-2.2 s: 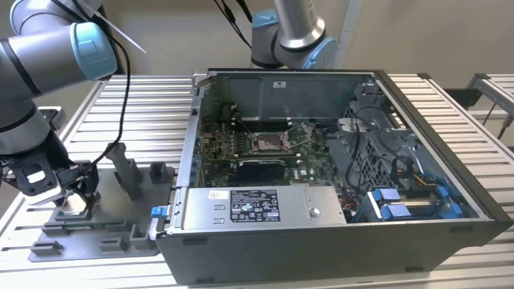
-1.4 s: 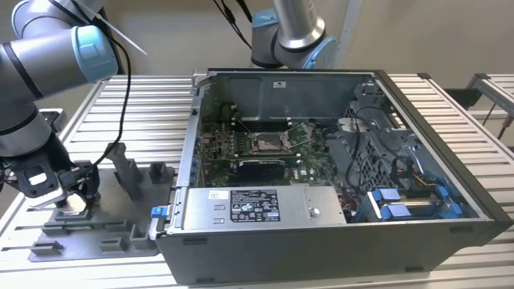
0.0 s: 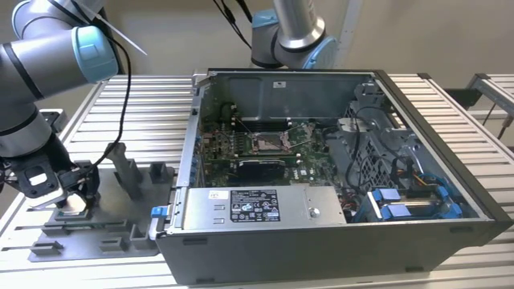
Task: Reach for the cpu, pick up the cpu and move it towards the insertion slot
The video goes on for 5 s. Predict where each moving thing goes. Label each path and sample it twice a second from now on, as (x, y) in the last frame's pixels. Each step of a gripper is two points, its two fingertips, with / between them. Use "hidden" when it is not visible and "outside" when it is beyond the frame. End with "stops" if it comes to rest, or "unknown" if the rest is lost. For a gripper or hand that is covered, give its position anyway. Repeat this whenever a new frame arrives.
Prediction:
silver square CPU: (74, 205) (74, 205) (74, 205) (73, 204) (73, 203) (72, 202) (71, 201) (70, 200) (68, 198) (67, 196) (65, 193)
gripper: (94, 198)/(47, 200) (74, 203)/(74, 203) (74, 203)/(74, 203) (73, 202)/(73, 202) (72, 201)/(72, 201) (72, 200)/(72, 200) (71, 200)/(71, 200) (71, 199)/(71, 199) (69, 197)/(69, 197) (68, 195)/(68, 195) (66, 193)/(66, 193)

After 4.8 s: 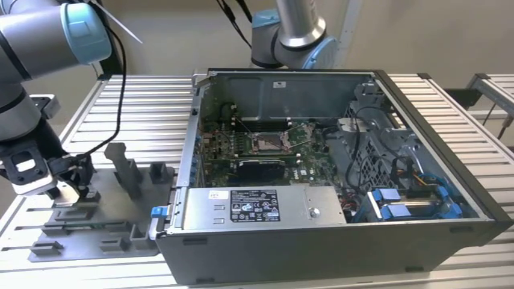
silver square CPU: (66, 194) (63, 192) (61, 190) (59, 188) (57, 185) (55, 182) (53, 179) (50, 176) (48, 174) (45, 171) (42, 167)
gripper: (67, 194)/(67, 194) (65, 191)/(65, 191) (64, 189)/(64, 189) (62, 187)/(62, 187) (60, 184)/(60, 184) (58, 181)/(58, 181) (56, 178)/(56, 178) (53, 175)/(53, 175) (51, 172)/(51, 172) (48, 168)/(48, 168) (46, 165)/(46, 165)

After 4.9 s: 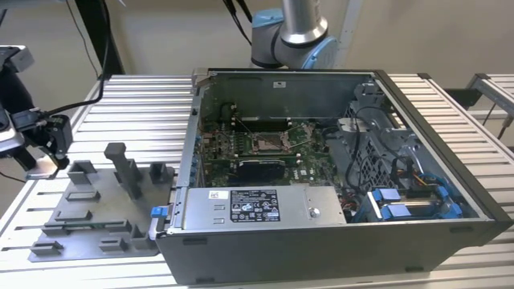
silver square CPU: (43, 168) (40, 165) (38, 162) (35, 158) (32, 155) (29, 151) (26, 148) (23, 143) (18, 137) (14, 132) (10, 127)
gripper: (47, 166)/(47, 166) (45, 163)/(45, 163) (42, 160)/(42, 160) (40, 157)/(40, 157) (37, 153)/(37, 153) (35, 150)/(35, 150) (32, 146)/(32, 146) (29, 142)/(29, 142) (25, 136)/(25, 136) (21, 131)/(21, 131) (17, 126)/(17, 126)

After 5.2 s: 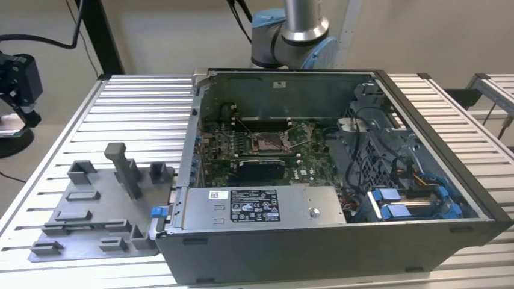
silver square CPU: (9, 125) (8, 124) (6, 122) (5, 121) (6, 120) (9, 120) (15, 120) (21, 120) (25, 120) stops
gripper: (16, 124)/(16, 124) (13, 120)/(13, 120) (12, 119)/(12, 119) (12, 118)/(12, 118) (12, 118)/(12, 118) (16, 118)/(16, 118) (23, 118)/(23, 118) (29, 118)/(29, 118) (33, 118)/(33, 118) stops

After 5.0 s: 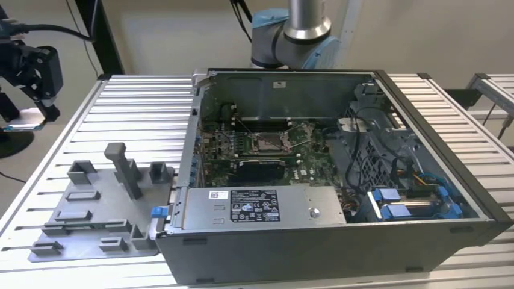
silver square CPU: (27, 120) (32, 119) (36, 119) (43, 119) (51, 118) (60, 118) (67, 118) (74, 118) (80, 118) (86, 117) (93, 117)
gripper: (35, 118)/(35, 118) (40, 118)/(40, 118) (43, 118)/(43, 118) (49, 118)/(49, 118) (57, 118)/(57, 118) (67, 117)/(67, 117) (74, 117)/(74, 117) (79, 117)/(79, 117) (85, 117)/(85, 117) (91, 117)/(91, 117) (97, 117)/(97, 117)

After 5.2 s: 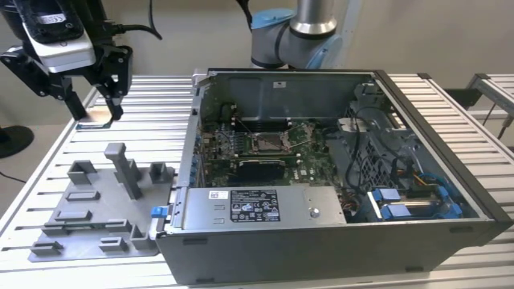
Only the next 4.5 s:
silver square CPU: (96, 117) (103, 117) (114, 116) (126, 116) (140, 116) (158, 115) (177, 115) (188, 114) (203, 114) (213, 113)
gripper: (100, 117)/(100, 117) (108, 117)/(108, 117) (117, 117)/(117, 117) (129, 116)/(129, 116) (143, 116)/(143, 116) (157, 116)/(157, 116) (173, 116)/(173, 116) (188, 115)/(188, 115) (203, 115)/(203, 115) (218, 115)/(218, 115)

